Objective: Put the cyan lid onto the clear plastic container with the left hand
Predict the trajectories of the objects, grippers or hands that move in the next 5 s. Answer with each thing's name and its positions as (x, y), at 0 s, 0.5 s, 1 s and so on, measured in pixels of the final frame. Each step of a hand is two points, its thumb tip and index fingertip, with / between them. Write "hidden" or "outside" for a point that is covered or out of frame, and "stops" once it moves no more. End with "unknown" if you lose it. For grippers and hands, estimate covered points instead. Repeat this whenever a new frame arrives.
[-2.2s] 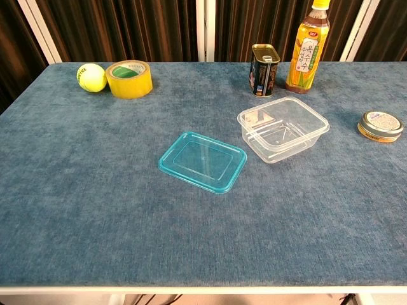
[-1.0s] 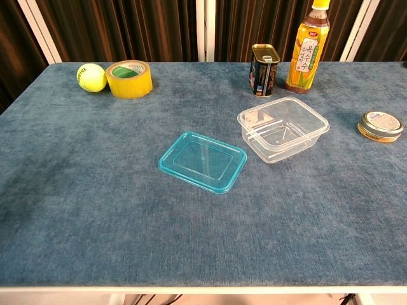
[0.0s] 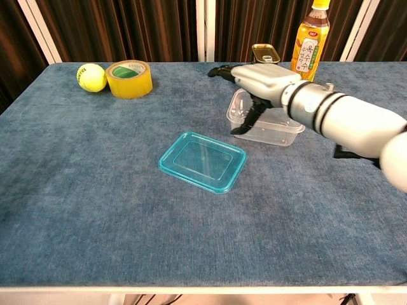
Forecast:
cyan lid: (203, 162) (203, 162) (203, 162) (203, 162) (203, 162) (203, 162) (197, 149) (189, 133) (232, 96) (262, 99) (270, 104)
left robot hand: outside (0, 165)/(32, 85) (83, 192)/(148, 123) (149, 191)/(211, 137) (180, 182)/(230, 136) (181, 183)/(227, 140) (176, 171)/(220, 128) (170, 156)/(211, 111) (218, 121)/(249, 72) (249, 121)/(277, 77) (258, 125)/(285, 83)
right robot hand: (231, 133)/(209, 75) (249, 106)/(225, 39) (358, 79)/(359, 0) outside outside outside outside outside outside outside outside

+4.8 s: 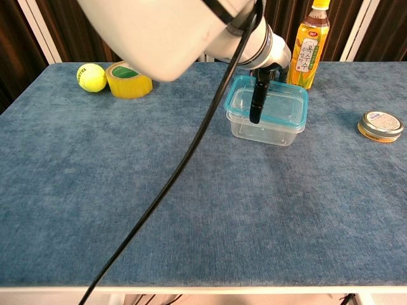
cyan lid: (267, 101) (273, 108) (271, 108) (271, 109) (272, 109) (272, 108) (272, 108) (272, 108) (271, 109) (268, 111) (267, 110)
left robot hand: (254, 123)/(282, 79) (264, 128)/(288, 88) (262, 128)/(285, 88) (261, 129)/(284, 90) (263, 128)/(285, 89) (262, 128)/(285, 89) (265, 129)/(288, 86) (268, 131)/(303, 89) (266, 150)/(306, 109) (259, 155)/(297, 116) (257, 149)/(292, 110)

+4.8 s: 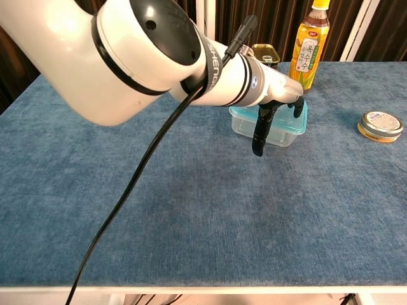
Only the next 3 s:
left robot hand: (259, 156)/(296, 117) (254, 139)/(286, 99) (232, 139)/(263, 99) (230, 135)/(263, 97) (205, 150)/(245, 109) (202, 158)/(242, 115) (202, 136)/(239, 90)

